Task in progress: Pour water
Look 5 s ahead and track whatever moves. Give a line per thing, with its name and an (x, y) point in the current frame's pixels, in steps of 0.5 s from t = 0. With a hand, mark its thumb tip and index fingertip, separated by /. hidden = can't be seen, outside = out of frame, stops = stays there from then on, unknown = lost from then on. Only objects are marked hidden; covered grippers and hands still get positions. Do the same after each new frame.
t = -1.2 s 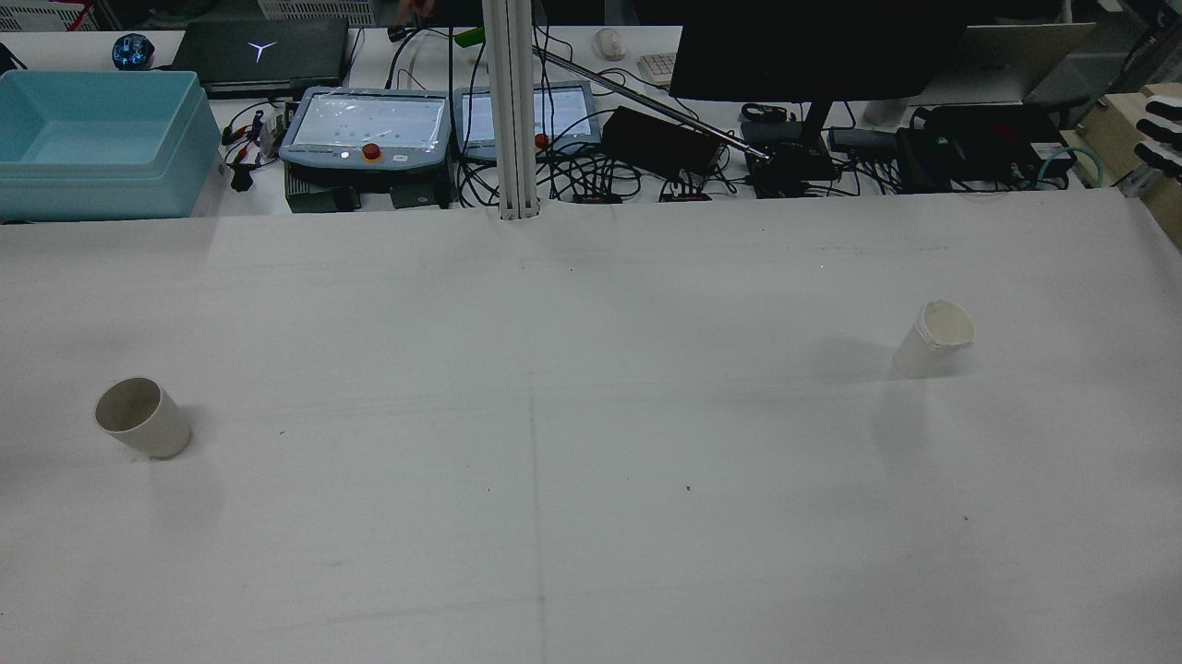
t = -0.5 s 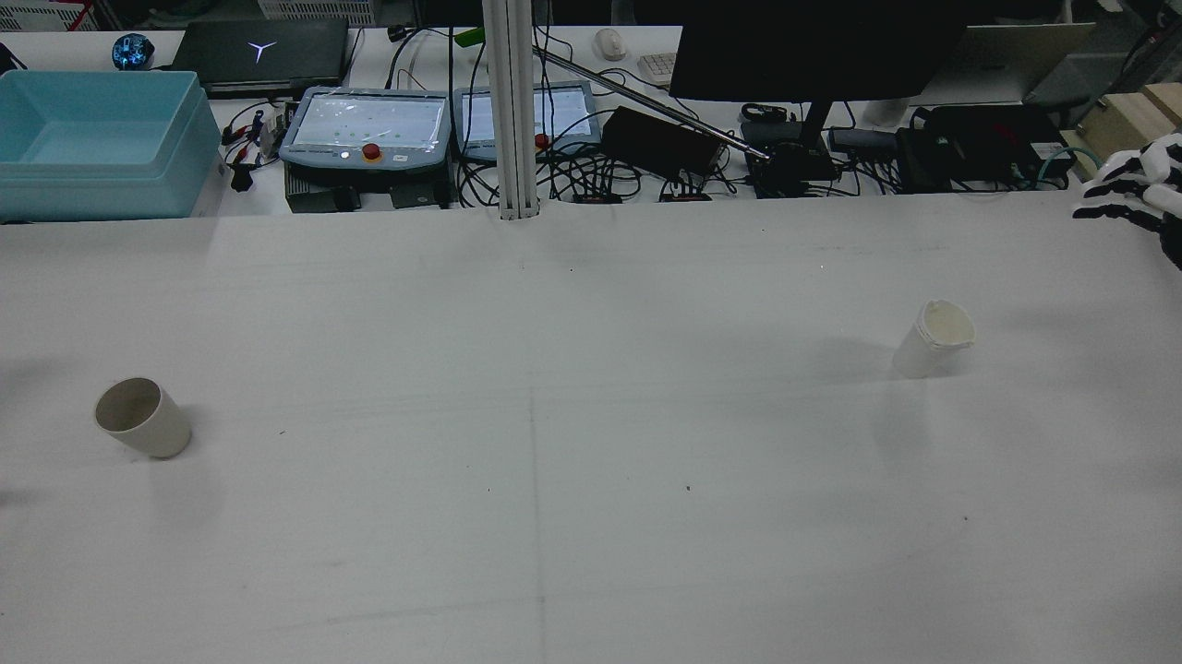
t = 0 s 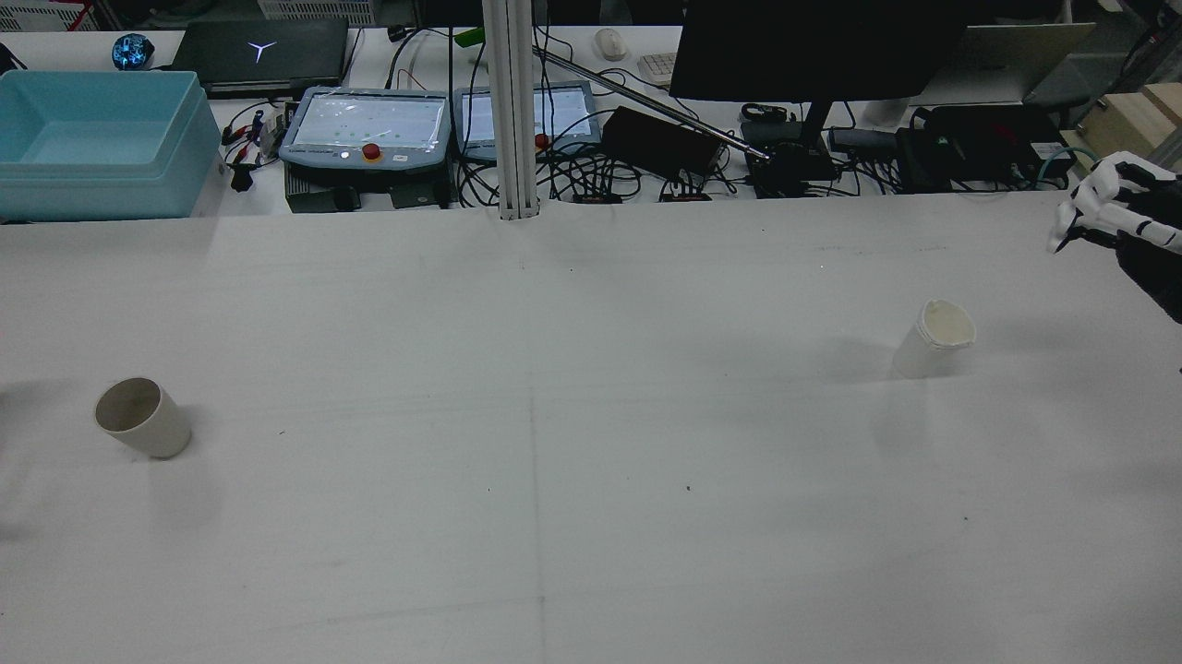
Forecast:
beige paper cup: (144, 417) (144, 417) (146, 418) (148, 418) (149, 418) (145, 410) (140, 402) (137, 390) (133, 350) (127, 337) (114, 335)
left robot hand: outside (25, 507)/(71, 363) (75, 495)/(111, 354) (125, 483)/(152, 344) (170, 471)/(189, 336) (173, 456)/(194, 337) (175, 442)/(199, 338) (176, 424)/(204, 338) (175, 378)/(200, 291) (170, 365)/(194, 276) (157, 361)/(180, 269)
right robot hand: (1093, 212)/(1053, 247) (1088, 212)/(1042, 232) (1094, 215)/(1043, 227) (1101, 217)/(1044, 222) (1108, 219)/(1046, 217) (1123, 212)/(1058, 209) (1139, 205)/(1070, 201) (1158, 200)/(1090, 195) (1074, 271)/(1044, 244) (1026, 341)/(1003, 267) (983, 377)/(967, 284)

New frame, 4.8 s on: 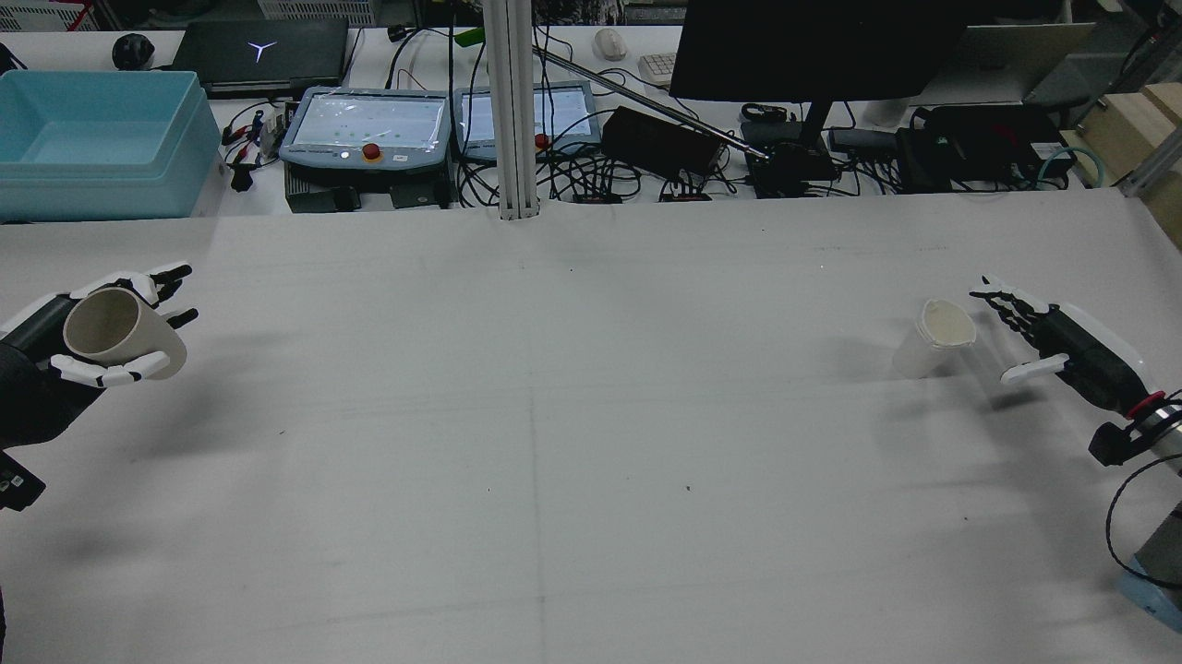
beige paper cup: (124, 332) (103, 338) (80, 346) (42, 364) (32, 379) (139, 387) (354, 398) (568, 409) (570, 385) (552, 358) (414, 395)
white paper cup: (934, 339) (935, 339) (935, 339) (906, 328) (888, 290) (879, 213) (835, 164) (792, 115) (753, 154) (715, 202) (881, 110)
left robot hand: (166, 360)/(190, 269) (147, 362)/(168, 269) (122, 370)/(144, 275) (77, 386)/(102, 289) (63, 402)/(91, 306) (180, 414)/(208, 326) (391, 432)/(414, 349) (602, 450)/(619, 372) (605, 427)/(623, 348) (588, 401)/(607, 318) (449, 436)/(475, 347)
right robot hand: (1003, 378)/(983, 278) (962, 376)/(949, 289) (932, 361)/(930, 276) (885, 356)/(880, 279) (874, 323)/(863, 263) (862, 259)/(848, 189) (831, 214)/(801, 136) (799, 170)/(754, 82) (765, 209)/(718, 119) (730, 256)/(682, 164) (882, 178)/(835, 98)

